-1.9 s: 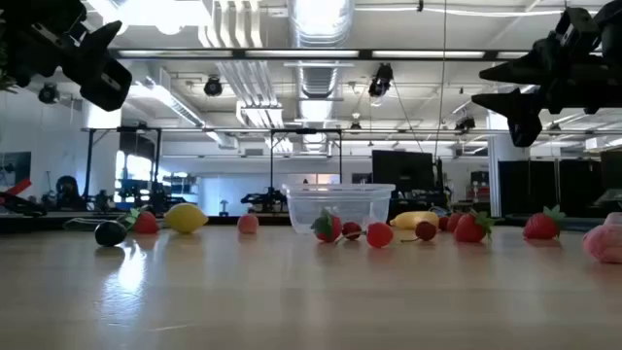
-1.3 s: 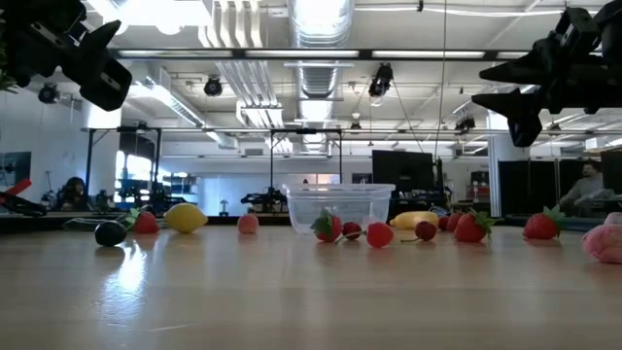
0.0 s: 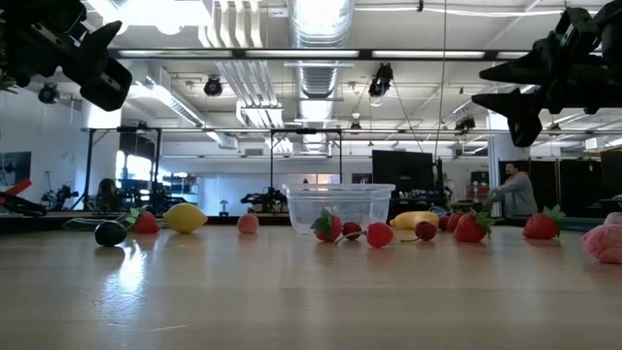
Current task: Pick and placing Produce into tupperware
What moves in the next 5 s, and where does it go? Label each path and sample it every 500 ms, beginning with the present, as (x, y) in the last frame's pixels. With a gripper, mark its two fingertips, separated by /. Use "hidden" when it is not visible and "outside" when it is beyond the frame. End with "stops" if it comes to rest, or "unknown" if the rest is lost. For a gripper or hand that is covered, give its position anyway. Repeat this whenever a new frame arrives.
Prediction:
robot's right gripper: (478, 78)/(471, 99) (478, 78)/(471, 99) (478, 77)/(471, 98) (472, 70)/(469, 90) (496, 7)/(486, 31) (487, 24)/(478, 44) (476, 106)/(472, 123) (474, 115)/(471, 131) (474, 147)/(473, 161) (475, 156)/(474, 170) (475, 156)/(474, 170)

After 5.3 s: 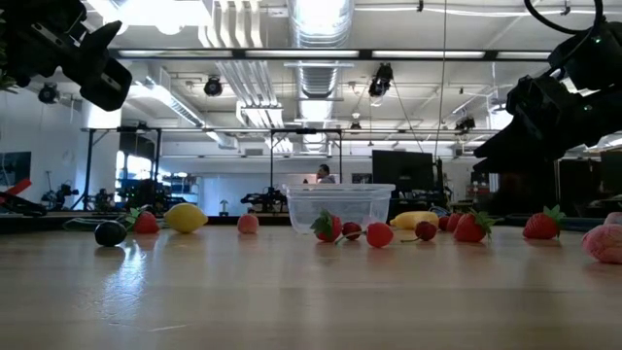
robot's right gripper: (475, 156)/(474, 170) (479, 11)/(470, 32) outside outside/(464, 17) outside/(455, 20) outside/(431, 14) (402, 10)/(406, 34) (407, 31)/(413, 52) (449, 53)/(458, 69) (548, 79)/(560, 88) outside

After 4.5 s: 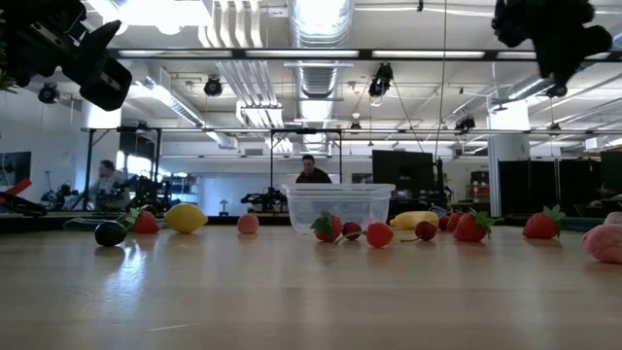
robot's right gripper: (548, 79)/(560, 88) outside outside outside (512, 182)/(531, 182) (548, 173)/(582, 175) (434, 140)/(449, 154) (359, 97)/(372, 106) (367, 106)/(374, 114) (399, 136)/(403, 138) (448, 176)/(459, 175)

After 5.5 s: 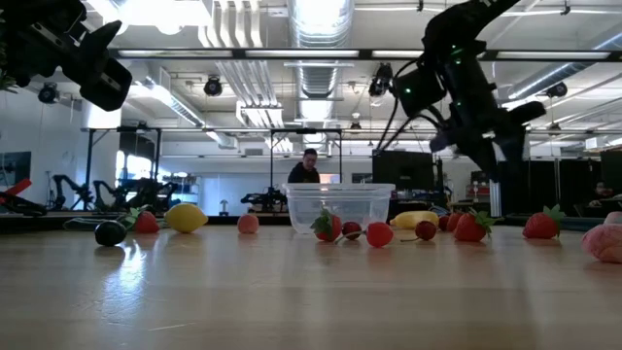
robot's right gripper: (501, 182)/(519, 175) (560, 183)/(592, 174) (578, 193)/(608, 186) (573, 190)/(601, 182) (572, 191)/(602, 183) (575, 188)/(597, 188) (579, 192)/(601, 191) (586, 208)/(608, 206) (589, 208)/(614, 204) (613, 213)/outside (609, 213)/outside

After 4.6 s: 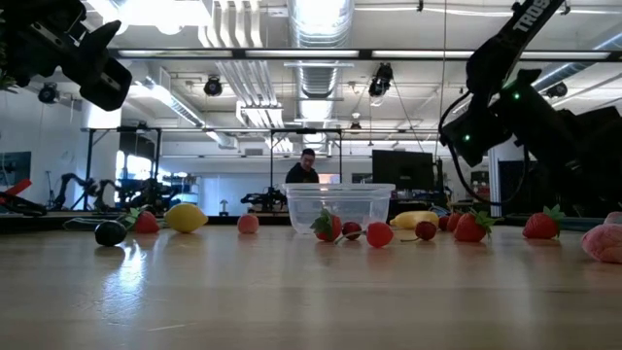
small pink fruit: (616, 224) (616, 224) (619, 224) (620, 224) (620, 225) (602, 219) (571, 208) (540, 198) (445, 177) (349, 157) (325, 184)
robot's right gripper: (612, 214)/outside (612, 214)/outside (612, 218)/outside (616, 228)/outside outside outside (618, 234)/outside (540, 207)/(554, 208) (432, 179)/(443, 183) (339, 161)/(350, 166) (317, 188)/(336, 187)

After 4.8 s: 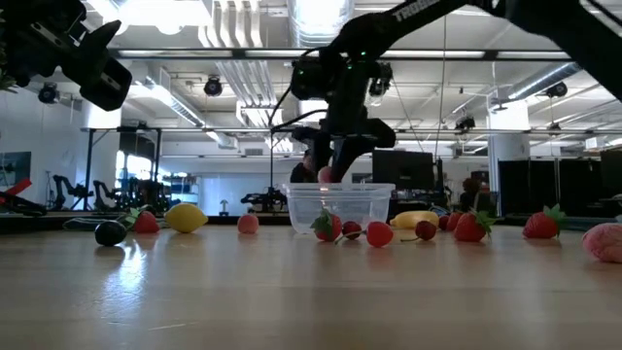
small pink fruit: (327, 176) (323, 200) (320, 218) stops
red strawberry with green leaves: (542, 225) (542, 225) (542, 225) (542, 225) (542, 225) (542, 225) (542, 225) (542, 225) (542, 225) (503, 224) (457, 224)
robot's right gripper: (320, 182)/(334, 183) (301, 183)/(331, 181) (299, 165)/(336, 171) (324, 120)/(356, 128) (388, 88)/(422, 92) (408, 132)/(445, 137) (447, 172)/(487, 168) (516, 210)/(565, 188) (521, 220)/(571, 201) (465, 221)/(521, 221) (444, 196)/(500, 202)

